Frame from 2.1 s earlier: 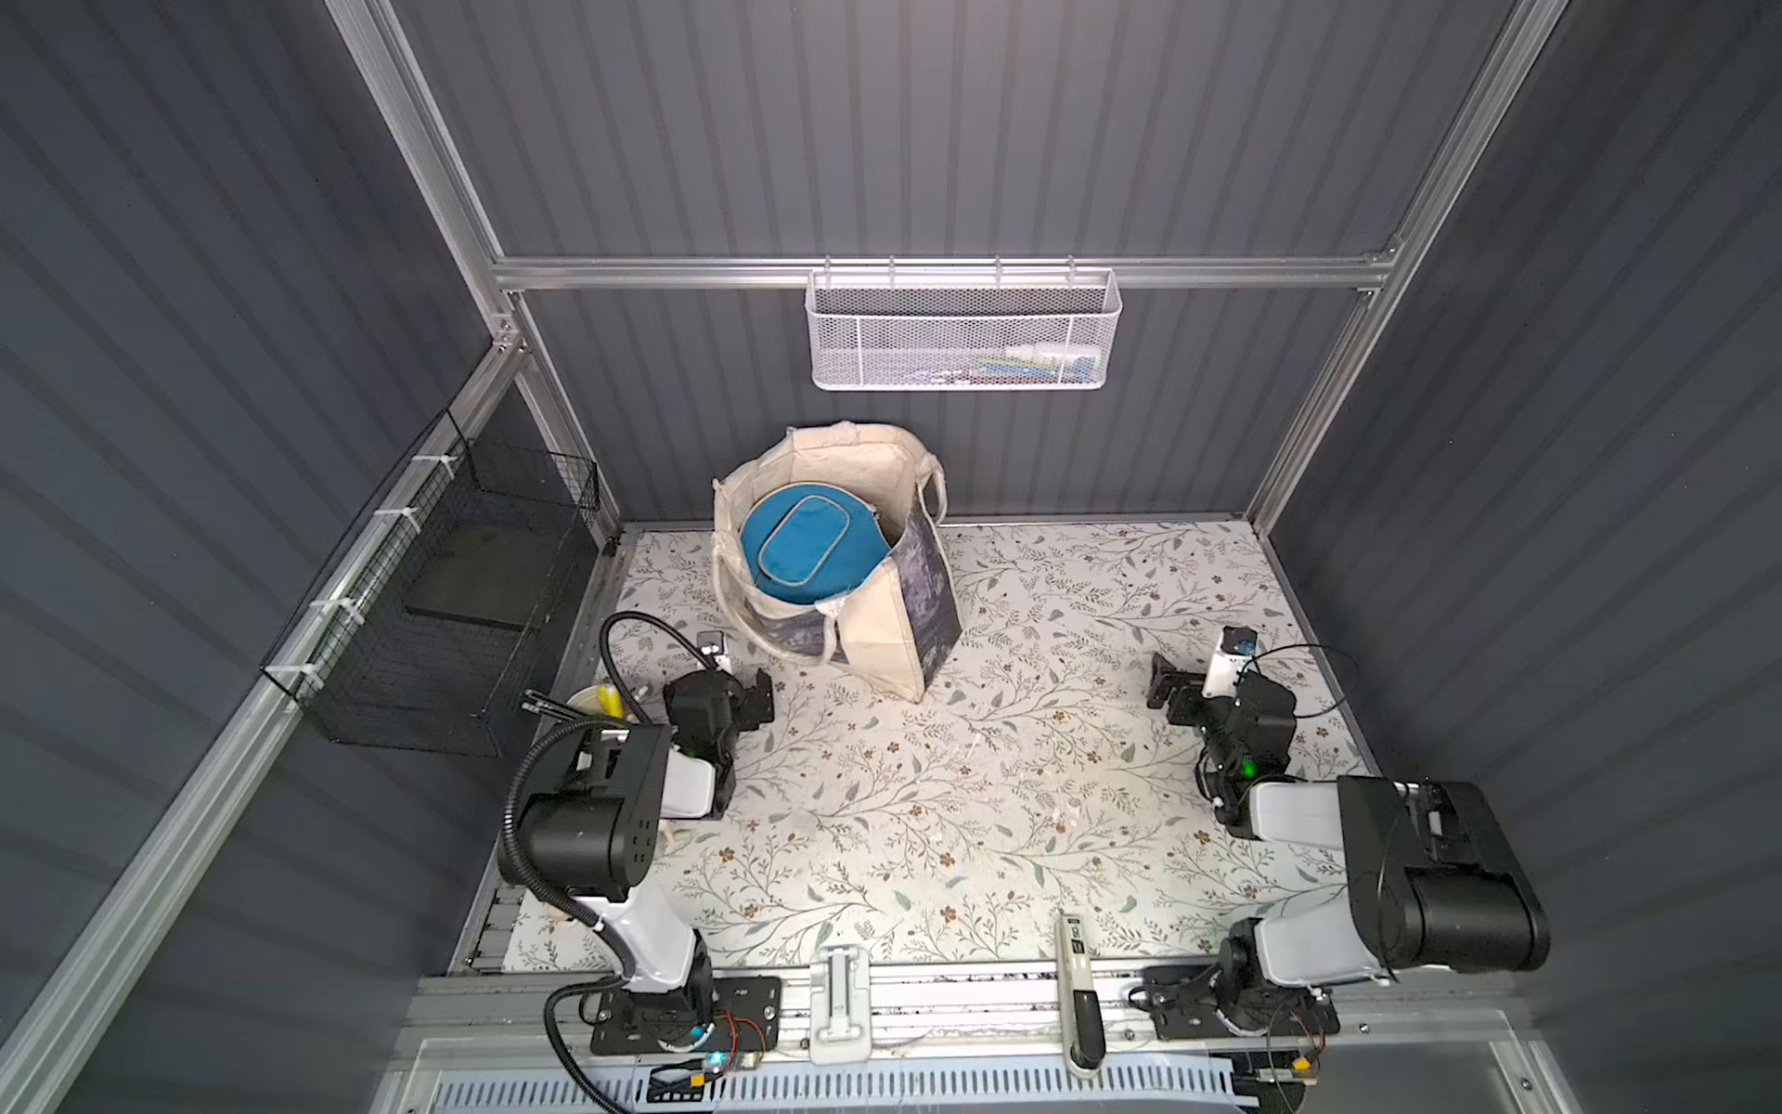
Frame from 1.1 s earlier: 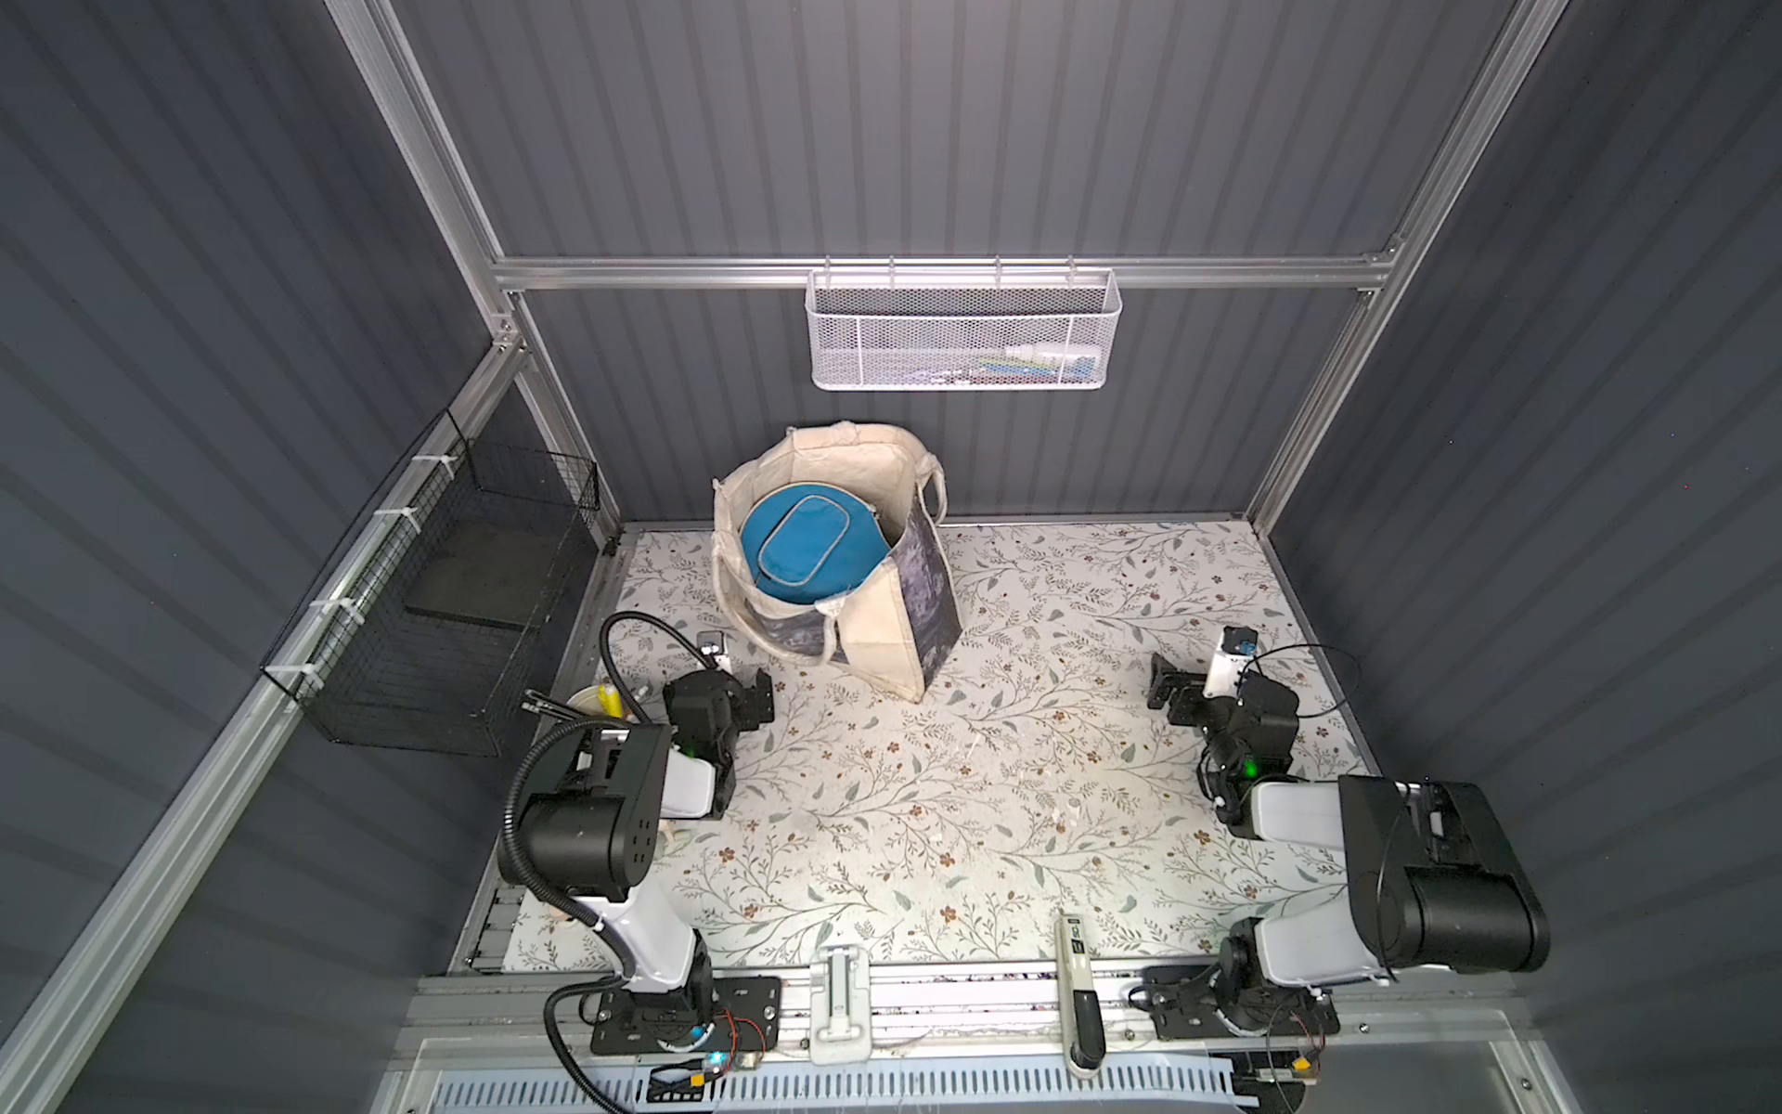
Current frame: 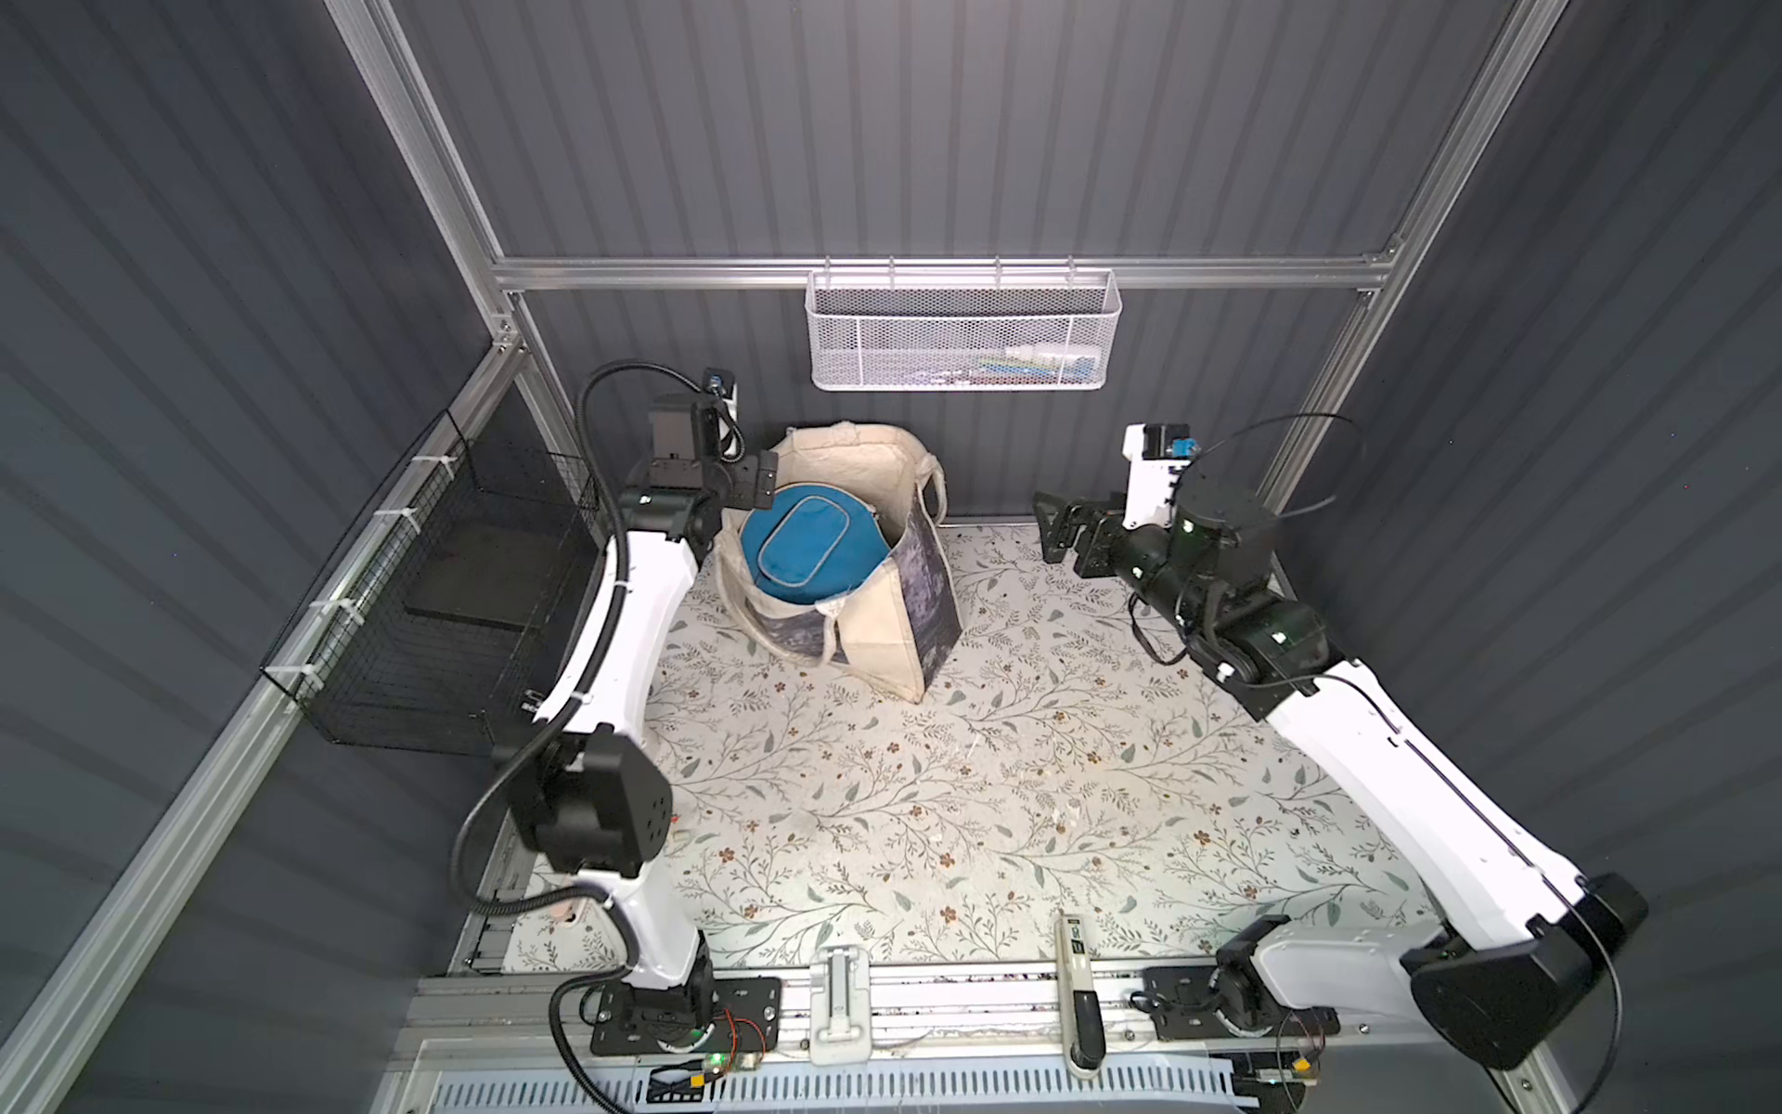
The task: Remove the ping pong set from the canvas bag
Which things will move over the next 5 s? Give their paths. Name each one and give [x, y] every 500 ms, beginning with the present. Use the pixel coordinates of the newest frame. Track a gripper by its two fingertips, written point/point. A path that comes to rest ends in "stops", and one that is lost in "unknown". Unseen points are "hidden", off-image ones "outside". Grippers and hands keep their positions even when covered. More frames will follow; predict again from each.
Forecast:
cream canvas tote bag: [841, 560] [841, 560] [838, 560] [840, 561] [856, 573] [935, 609] [955, 641] [955, 641] [955, 639] [956, 618] [959, 588]
blue paddle case: [819, 546] [819, 546] [819, 549] [820, 554] [844, 566] [928, 602] [953, 649] [955, 649] [955, 648] [952, 634] [948, 617]
robot's left gripper: [683, 450]/[757, 463] [701, 468]/[763, 489] [740, 488]/[742, 488] [742, 495]/[744, 495] [765, 513]/[767, 514] [831, 561]/[833, 561] [826, 543]/[893, 566] [830, 517]/[890, 539] [881, 535]/[882, 536] [850, 522]/[852, 522] [849, 510]/[850, 511]
robot's right gripper: [1036, 496]/[1106, 493] [919, 466]/[985, 474] [889, 515]/[932, 519] [919, 516]/[919, 516] [952, 516]/[952, 516] [1072, 542]/[1072, 542] [1076, 573]/[1091, 571] [1030, 538]/[1093, 525] [1015, 558]/[1055, 550] [1056, 538]/[1058, 538] [1069, 529]/[1071, 528]

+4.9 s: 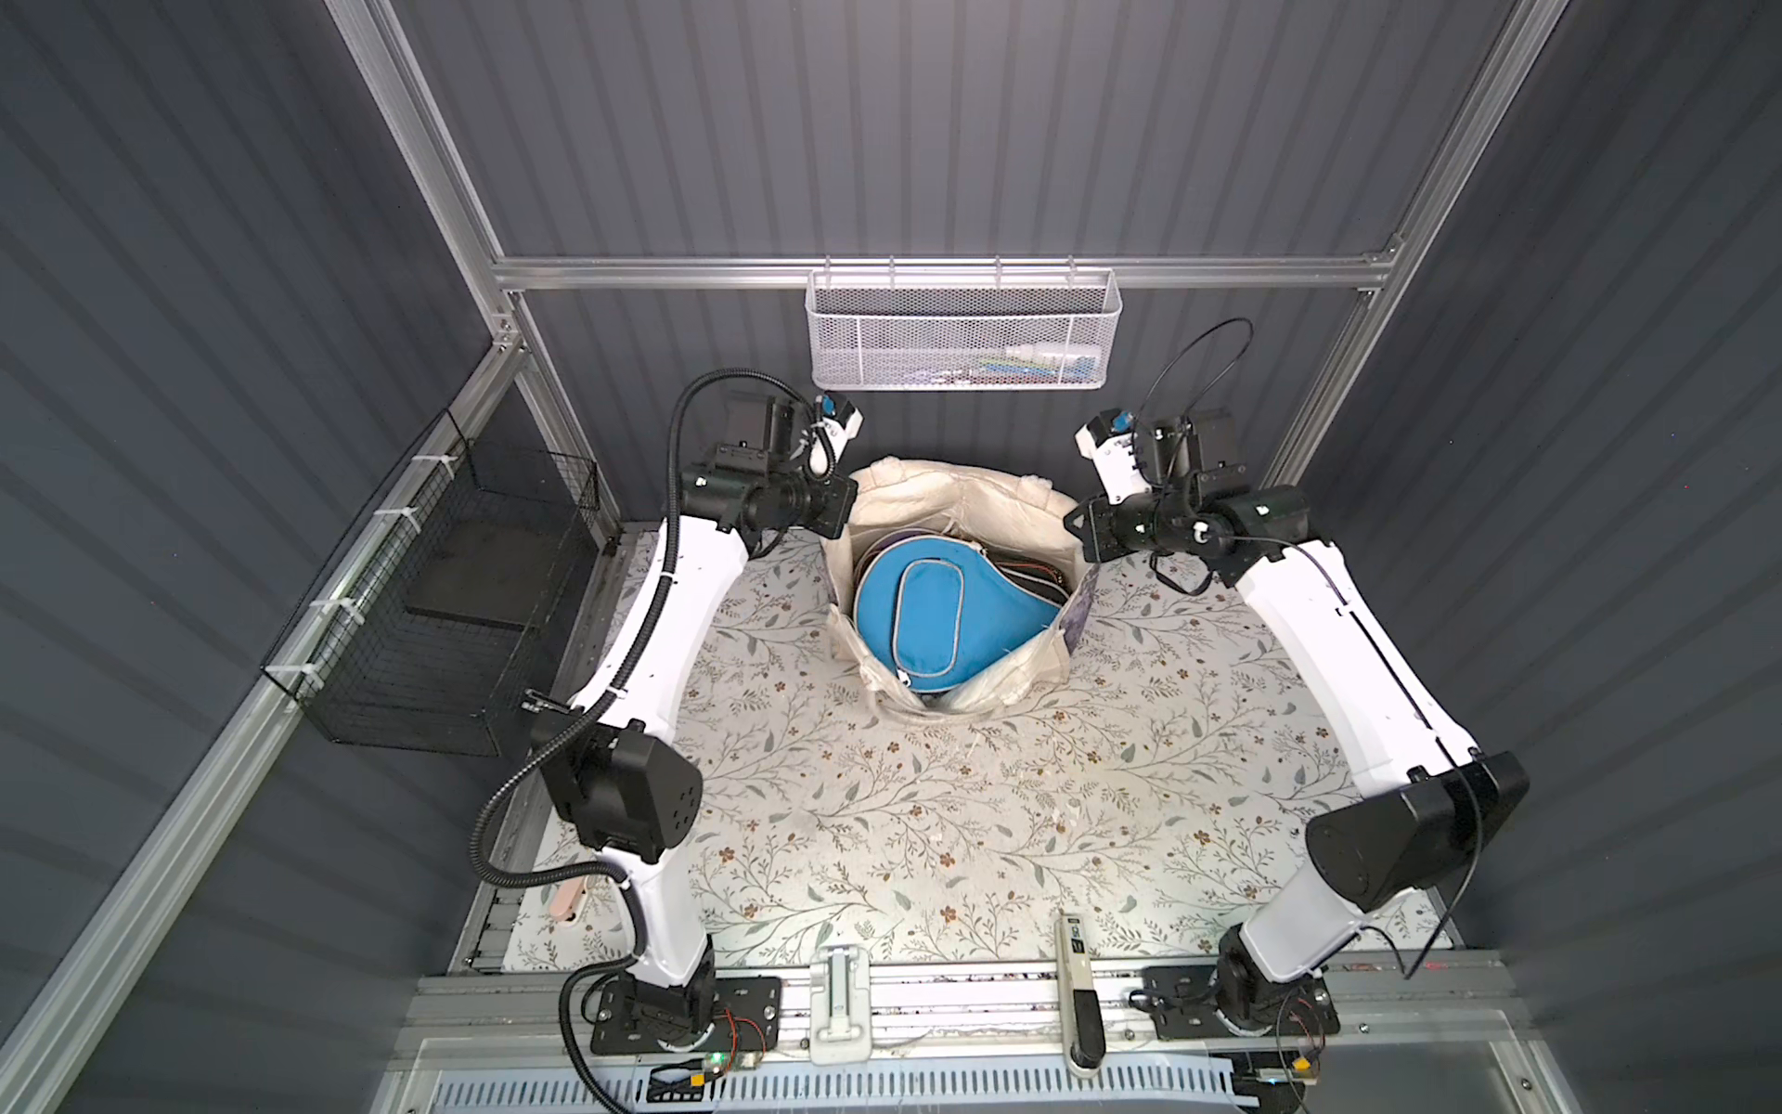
cream canvas tote bag: [958, 585] [963, 601] [966, 611] [966, 604] [966, 613] [966, 613] [964, 611] [963, 611] [963, 613] [963, 616] [963, 632]
blue paddle case: [947, 613] [955, 632] [959, 644] [955, 635] [969, 643] [969, 643] [969, 643] [967, 648] [964, 654] stops
black paddle case with white piping: [955, 604] [961, 620] [966, 630] [963, 621] [972, 629] [972, 629] [972, 629] [970, 633] [968, 638] [966, 644] [971, 653]
robot's left gripper: [847, 494]/[849, 495] [835, 512]/[875, 531] [874, 517]/[918, 541] [894, 518]/[895, 518] [891, 522]/[892, 522] [894, 523]/[895, 523] [900, 523]/[901, 524] [902, 523]/[903, 524] [902, 524]/[903, 525] [903, 527]/[904, 528] [886, 539]/[887, 539]
robot's right gripper: [1066, 521]/[1068, 520] [1068, 539]/[1070, 538] [1064, 538]/[1066, 538] [1063, 532]/[1070, 530] [1004, 567]/[1046, 512] [959, 622]/[984, 576] [956, 614]/[983, 573] [949, 619]/[977, 580] [958, 632]/[974, 601] [957, 631]/[963, 619] [967, 623]/[967, 623]

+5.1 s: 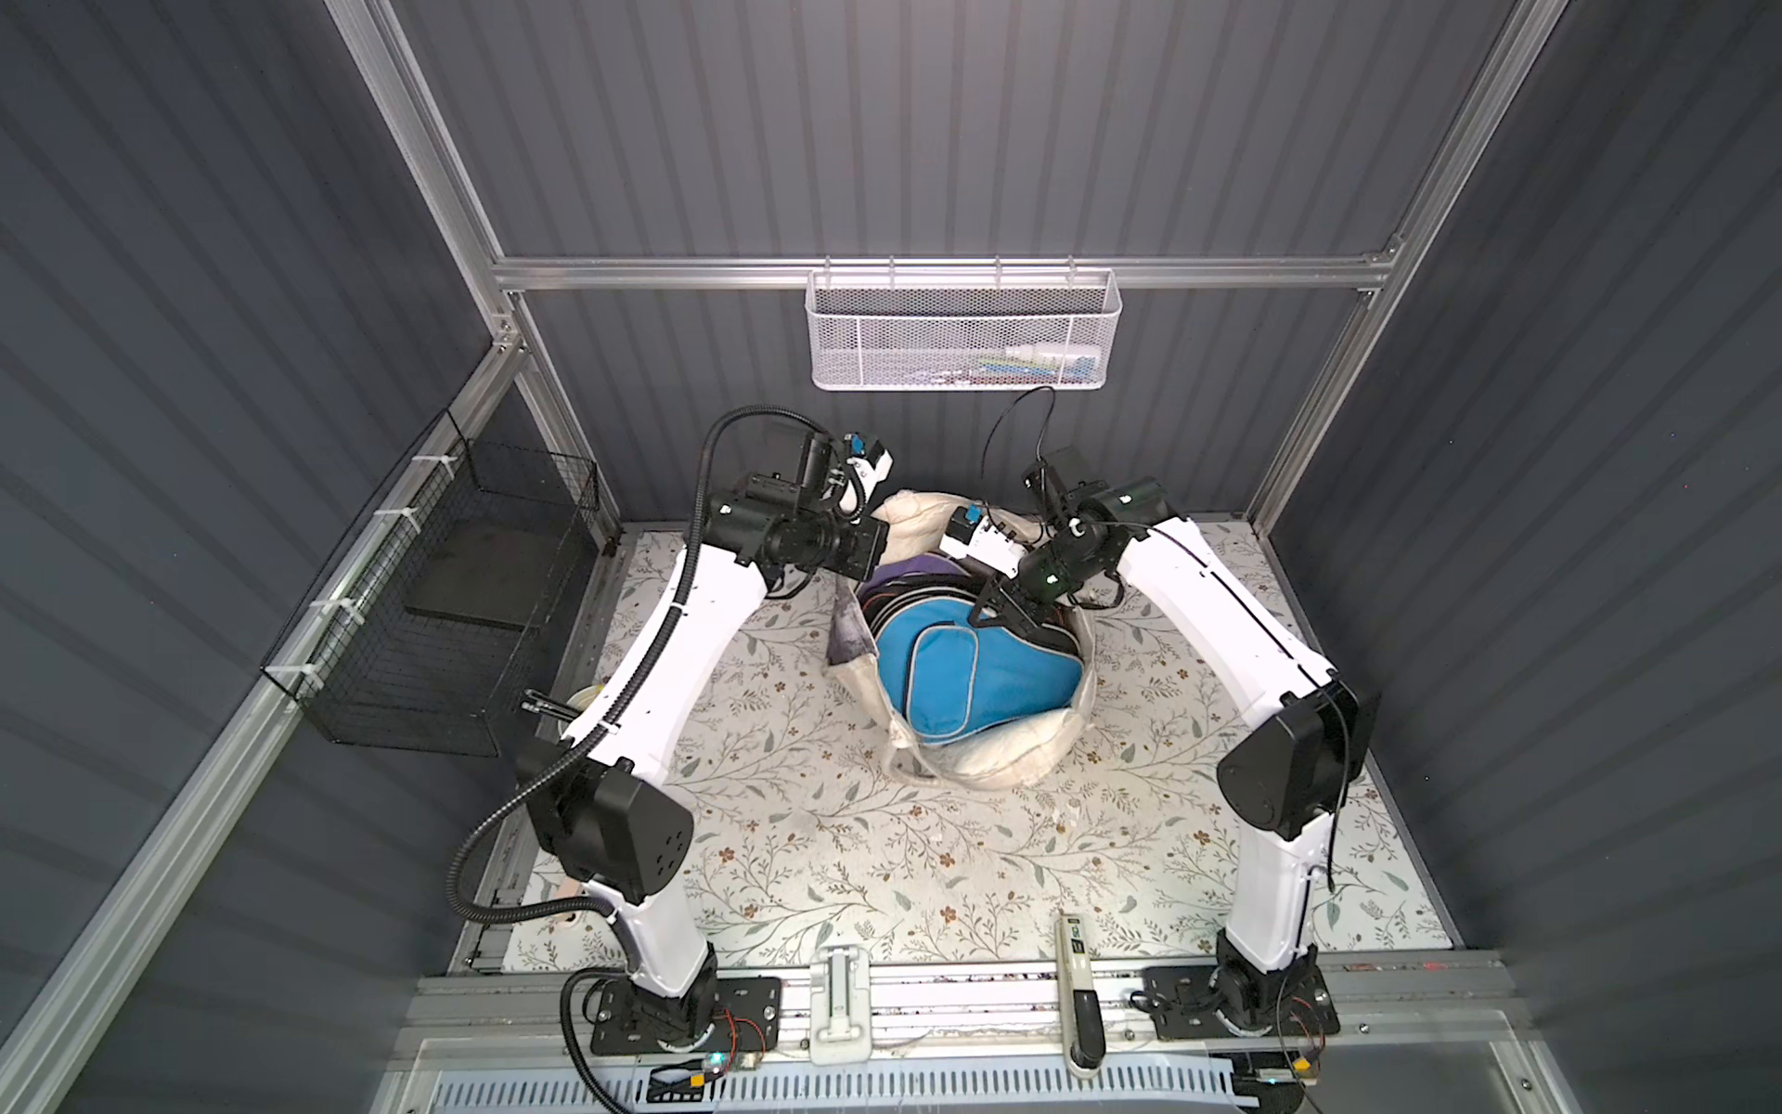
blue paddle case: [969, 668] [961, 646] [994, 530] [1097, 504] [1235, 583] [1207, 574] [1198, 581] stops
robot's right gripper: [969, 621]/[970, 620] [973, 592]/[974, 591] [1024, 491]/[1025, 490] [1187, 401]/[1188, 401] [1280, 536]/[1281, 536] [1236, 540]/[1237, 540] [1265, 534]/[1265, 535] [1257, 556]/[1257, 557] [1247, 581]/[1247, 581] [1245, 558]/[1250, 562] [1240, 535]/[1286, 555]

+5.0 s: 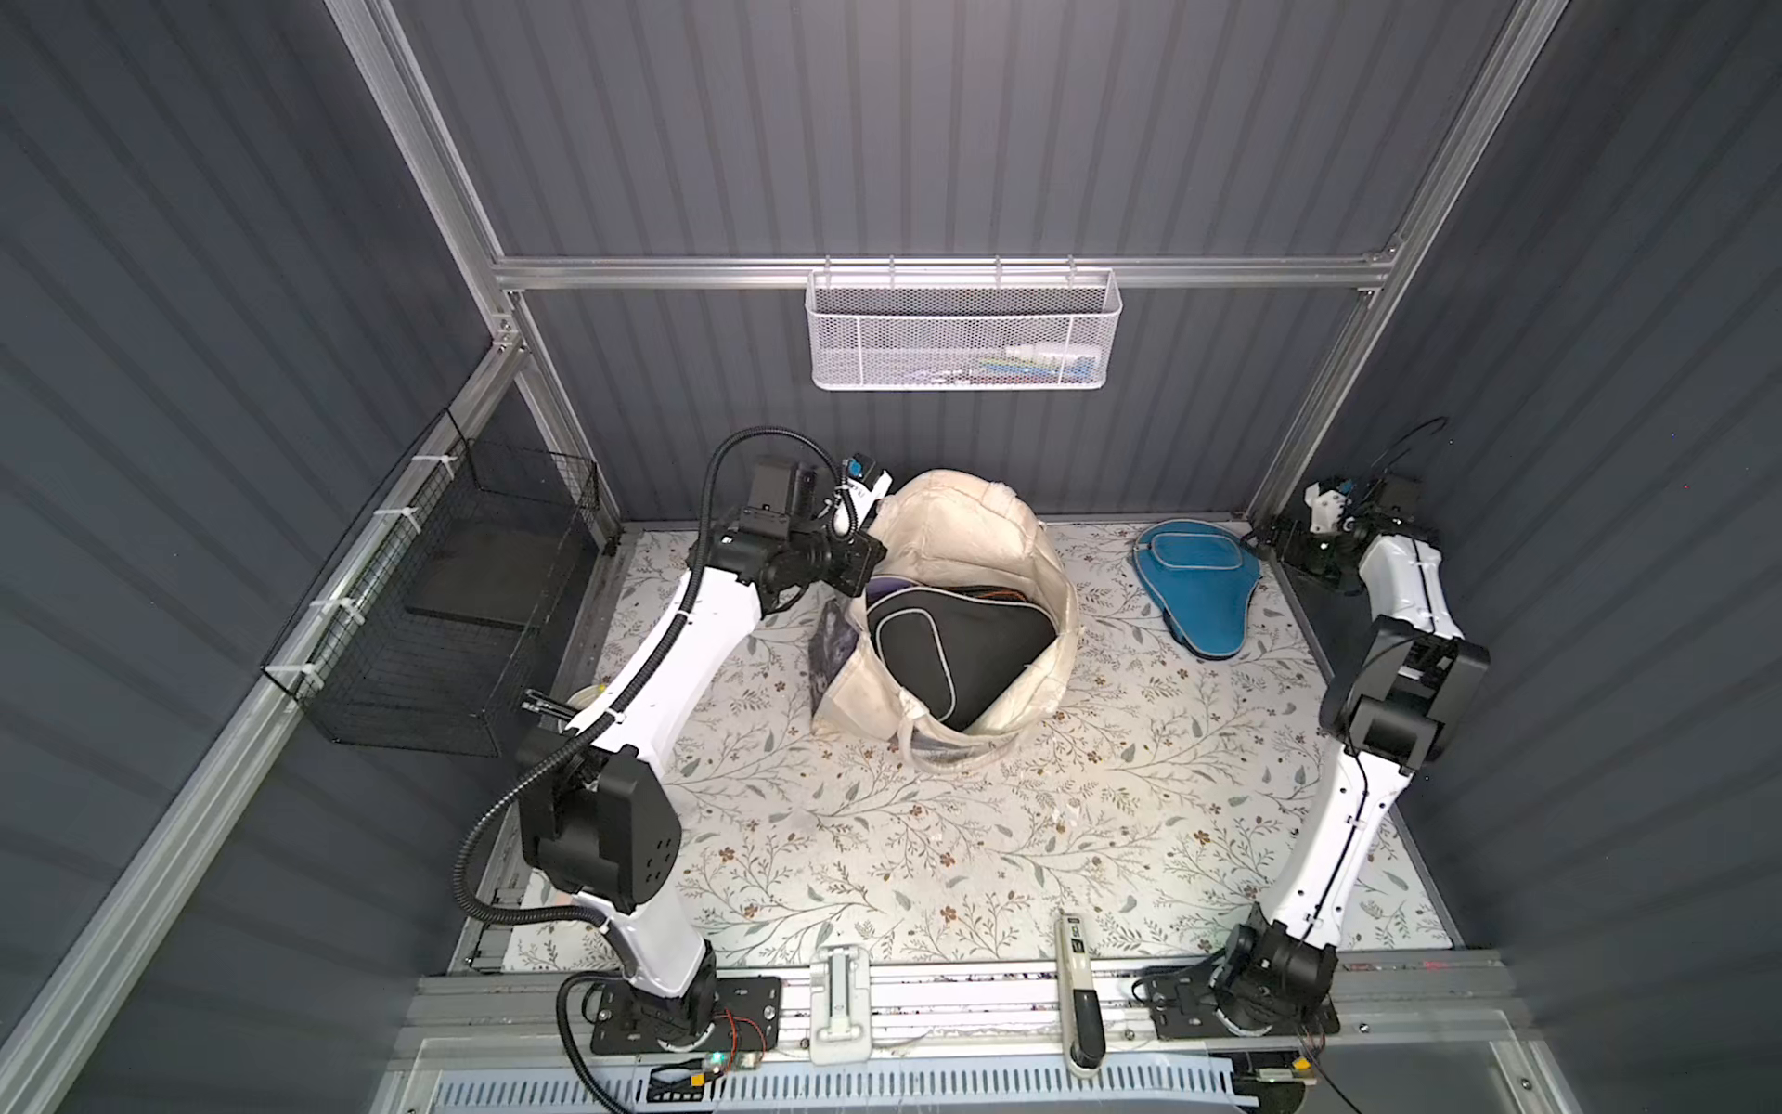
cream canvas tote bag: [944, 618] [951, 626] [954, 634] [952, 646] [949, 654] [949, 654] [949, 659] [948, 669] [949, 678] [961, 686] [967, 672]
black paddle case with white piping: [955, 652] [958, 661] [961, 667] [961, 673] [961, 680] [961, 681] [957, 684] [948, 689] [945, 688] [963, 662] [968, 644]
ping pong set in clear pouch with red band: [961, 641] [964, 647] [966, 652] [963, 656] [961, 663] [961, 663] [959, 664] [955, 668] [954, 675] [962, 695] [964, 690]
robot's right gripper: [1239, 539]/[1283, 559] [1116, 541]/[1166, 535] [1061, 581]/[1110, 537] [954, 643]/[979, 586] [929, 657]/[949, 606] [927, 665]/[948, 615] [937, 669]/[950, 635] [936, 666]/[940, 656] [945, 656]/[946, 653] [973, 626]/[975, 622] [985, 618]/[988, 614]

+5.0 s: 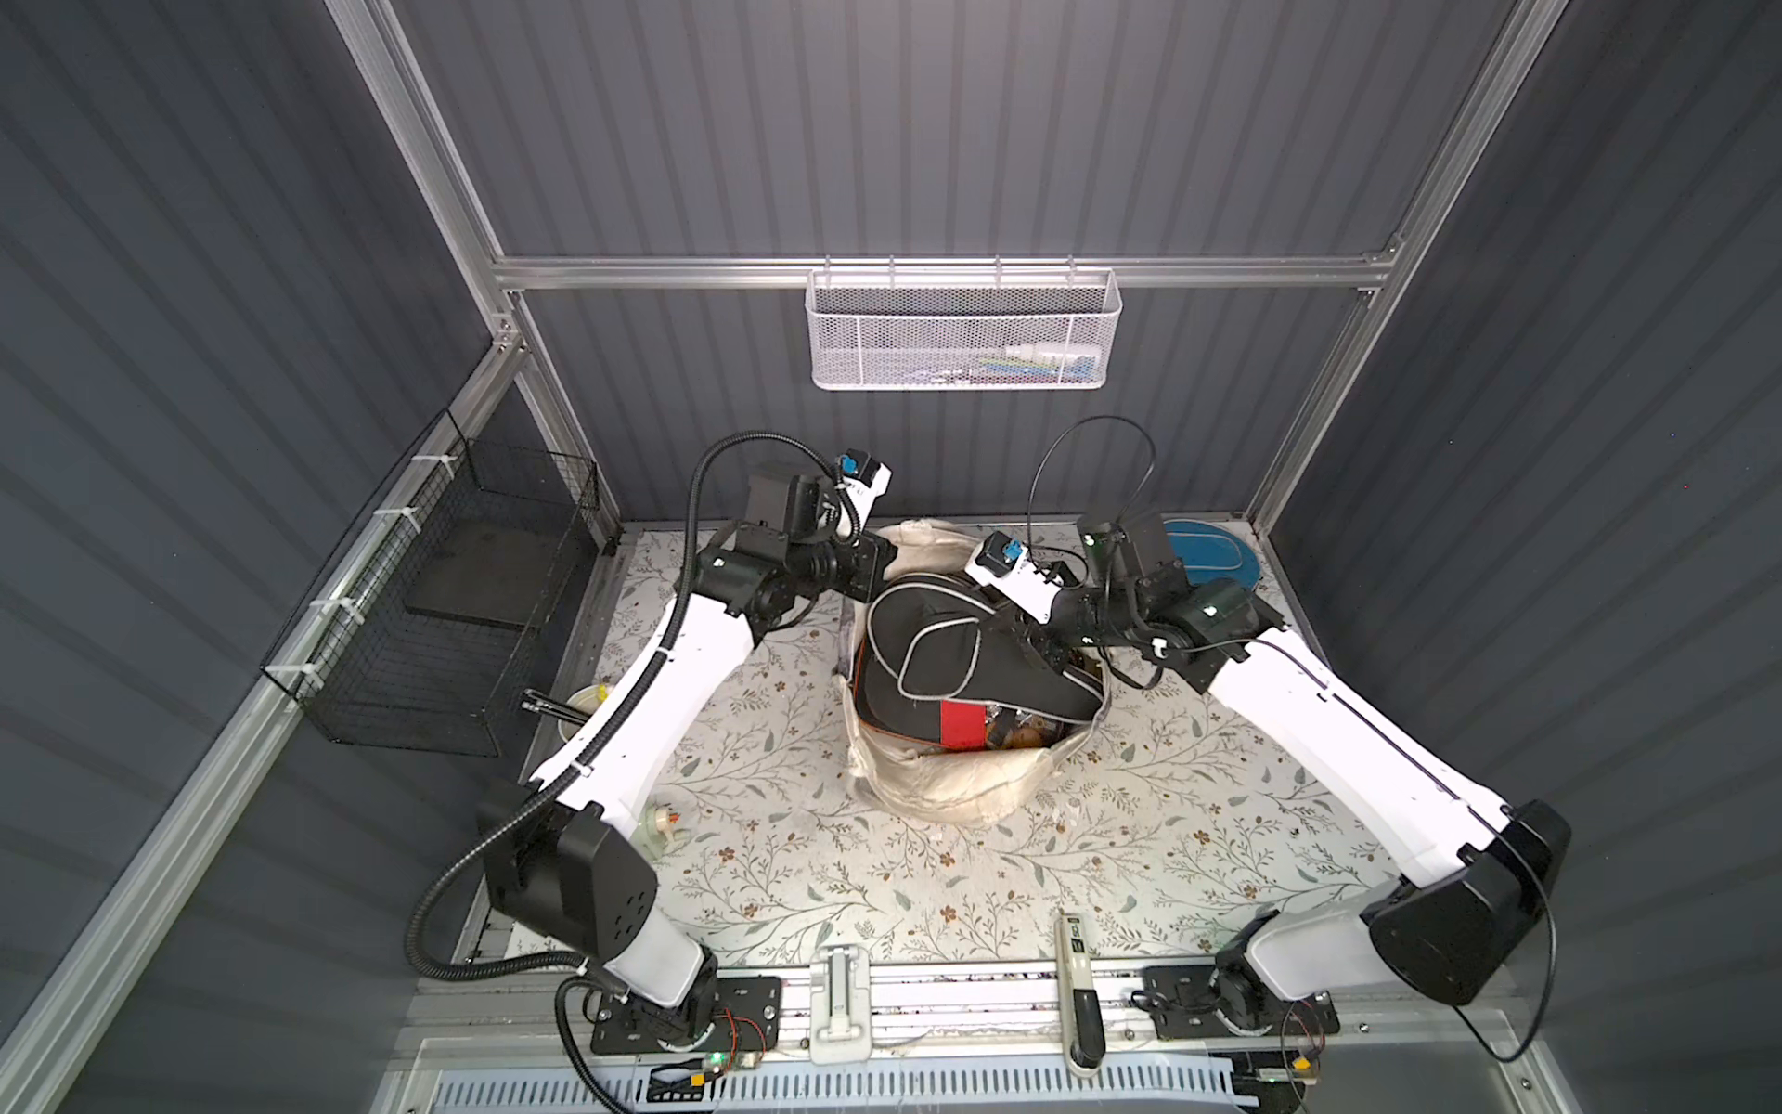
cream canvas tote bag: [966, 674] [971, 643] [961, 639] [947, 627] stops
black paddle case with white piping: [966, 649] [981, 583] [970, 590] [964, 587] [1020, 558] [1171, 551] [1186, 727] [1210, 747] [1217, 743] [1222, 783] [1222, 785]
ping pong set in clear pouch with red band: [963, 691] [968, 680] [963, 678] [958, 665] stops
robot's right gripper: [983, 621]/[985, 617] [1000, 574]/[1002, 570] [978, 610]/[993, 582] [978, 596]/[982, 589] [1048, 538]/[1054, 531] [1220, 543]/[1227, 542] [1214, 710]/[1221, 713] [1238, 720]/[1247, 723] [1248, 710]/[1257, 713] [1275, 761]/[1303, 768] [1255, 730]/[1334, 744]

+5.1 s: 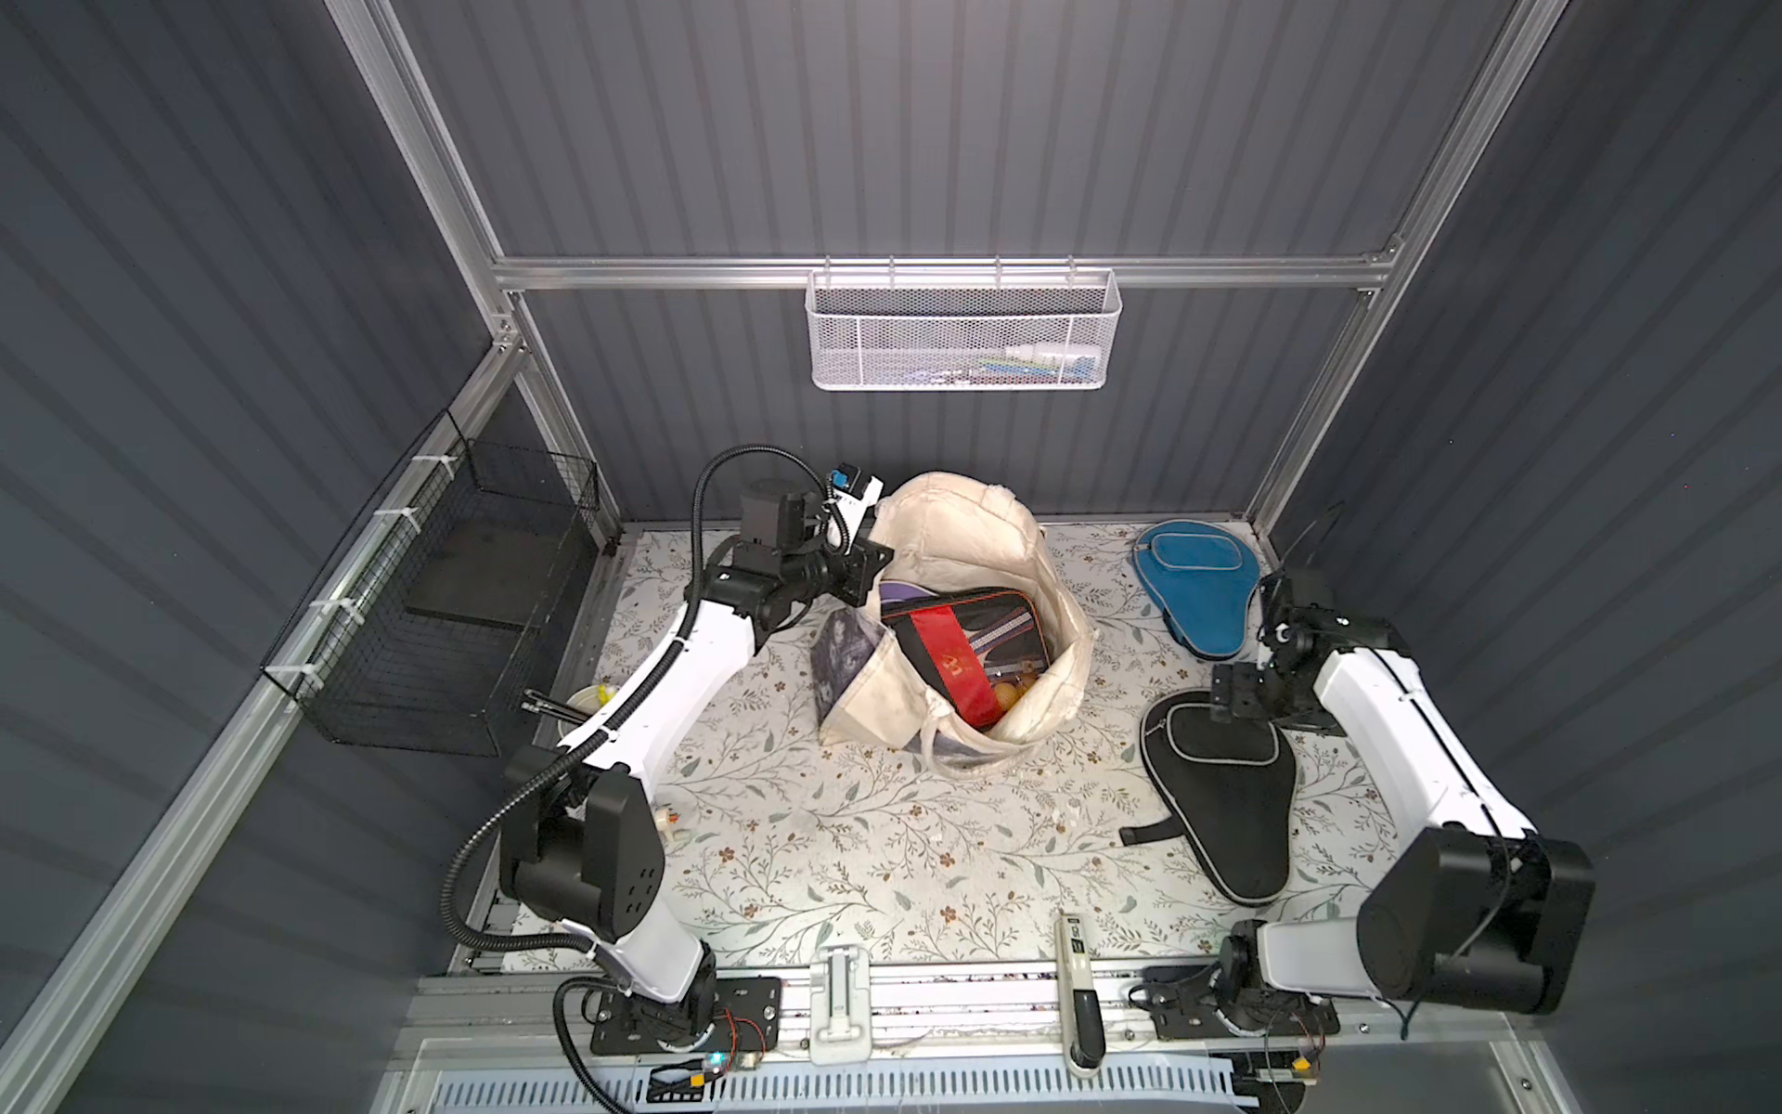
cream canvas tote bag: [952, 621] [954, 623] [955, 624] [955, 624] [956, 631] [956, 644] [952, 660] stops
robot's right gripper: [1225, 710]/[1306, 718] [1167, 741]/[1241, 738] [1175, 749]/[1247, 740] [1183, 732]/[1256, 725] [1088, 606]/[1158, 570] [951, 665]/[987, 603] [940, 679]/[972, 619] [952, 667]/[983, 608] [916, 656]/[940, 598] [910, 666]/[927, 611] [928, 677]/[938, 642]

